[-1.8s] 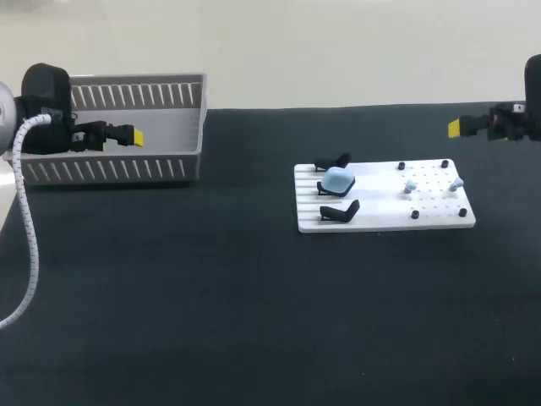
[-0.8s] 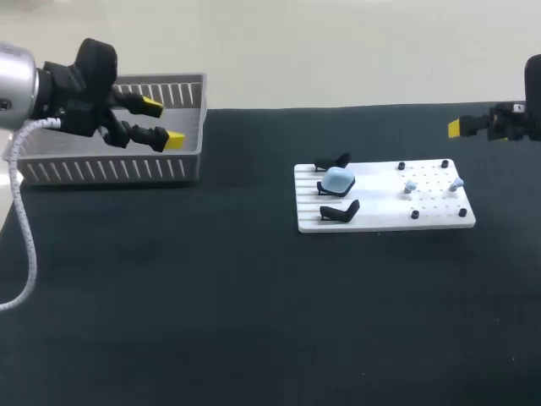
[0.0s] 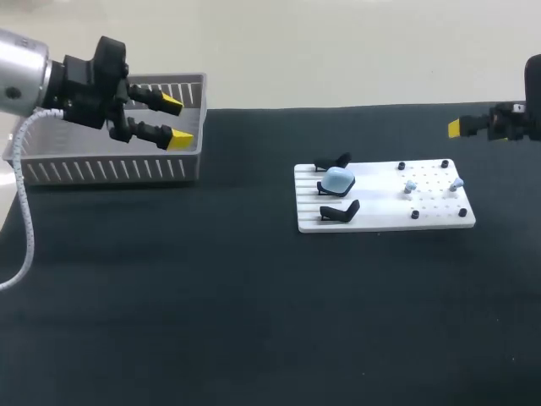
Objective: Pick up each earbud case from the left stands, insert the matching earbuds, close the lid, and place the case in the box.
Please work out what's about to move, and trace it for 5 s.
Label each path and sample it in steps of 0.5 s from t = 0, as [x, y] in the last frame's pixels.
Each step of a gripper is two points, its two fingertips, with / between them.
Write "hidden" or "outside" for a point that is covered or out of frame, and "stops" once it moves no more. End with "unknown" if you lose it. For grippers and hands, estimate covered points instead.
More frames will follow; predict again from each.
robot's left gripper: [179, 112]/[189, 142] [184, 111]/[192, 143] [224, 114]/[226, 150] [254, 132]/[257, 169] [270, 147]/[273, 184] [292, 157]/[293, 189] [302, 164]/[302, 191] [310, 172]/[310, 199] [316, 176]/[316, 199] [321, 176]/[321, 197] [324, 174]/[324, 193]

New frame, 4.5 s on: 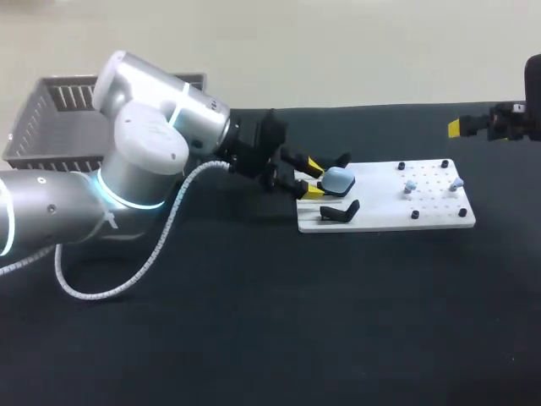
light blue earbud case: [337, 180] [337, 180] [337, 180] [338, 181] [338, 180] [339, 180] [335, 171] [329, 160] stops
robot's left gripper: [321, 176]/[321, 197] [324, 174]/[324, 193] [331, 175]/[329, 192] [331, 179]/[330, 194] [333, 180]/[332, 195] [336, 180]/[336, 191] [334, 163]/[332, 175] [328, 160]/[327, 172] stops

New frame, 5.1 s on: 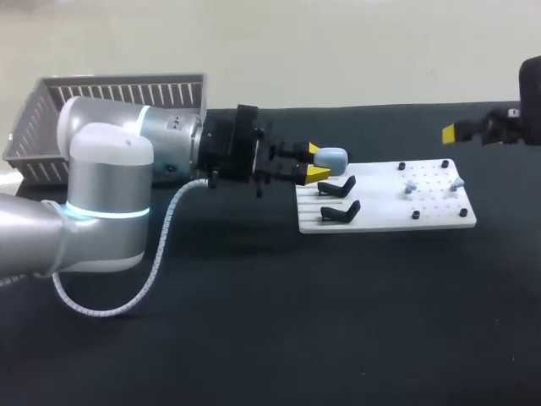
robot's right gripper: [446, 138]/[483, 140] [410, 172]/[441, 159] [373, 181]/[399, 167] [348, 184]/[371, 171] [340, 177]/[367, 165] [336, 173]/[366, 163] [335, 170]/[366, 162] [336, 162]/[369, 155] [359, 149]/[393, 136] [407, 163]/[447, 152] [440, 179]/[484, 159]

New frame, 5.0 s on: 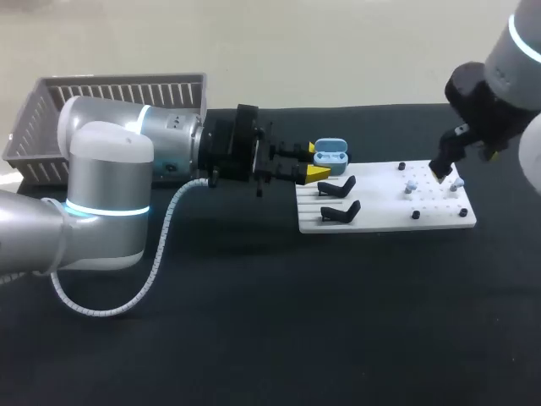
robot's right gripper: [440, 179]/[484, 159] [443, 187]/[477, 167] [451, 186]/[470, 177] [452, 188]/[471, 181] [451, 188]/[468, 182] [455, 188]/[465, 184] [452, 190]/[467, 184] [449, 187]/[470, 180] [450, 187]/[467, 182] [450, 188]/[466, 183] [456, 187]/[464, 185]

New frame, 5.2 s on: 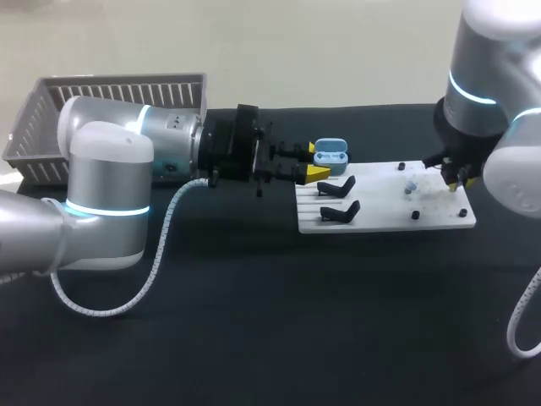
light blue earbud: [459, 184] [456, 179] [453, 181] [440, 181] [423, 177] [401, 170] [378, 160] [362, 155] [354, 152] [347, 150] [339, 149]
robot's right gripper: [455, 186]/[463, 184] [451, 183]/[461, 181] [447, 184]/[456, 182] [433, 185]/[443, 185] [412, 177]/[422, 181] [400, 174]/[410, 178] [376, 163]/[384, 170] [361, 159]/[368, 164] [356, 153]/[363, 159] [348, 151]/[354, 157] [339, 150]/[345, 156]

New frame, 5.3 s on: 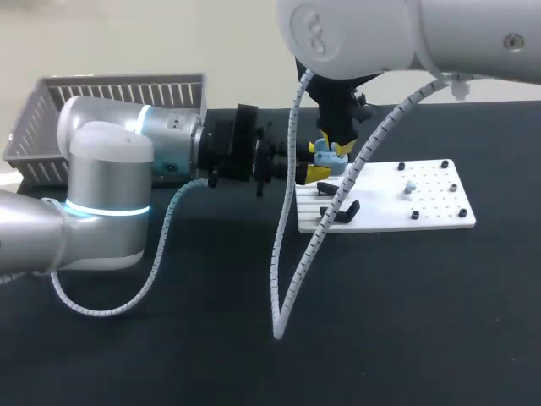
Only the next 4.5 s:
robot's right gripper: [337, 150]/[343, 155] [334, 150]/[340, 155] [336, 151]/[342, 156] [337, 154]/[343, 159] [328, 146]/[355, 164] [369, 154]/[393, 173] [405, 152]/[445, 196] [411, 151]/[447, 198] [418, 152]/[463, 192] [410, 162]/[461, 186]

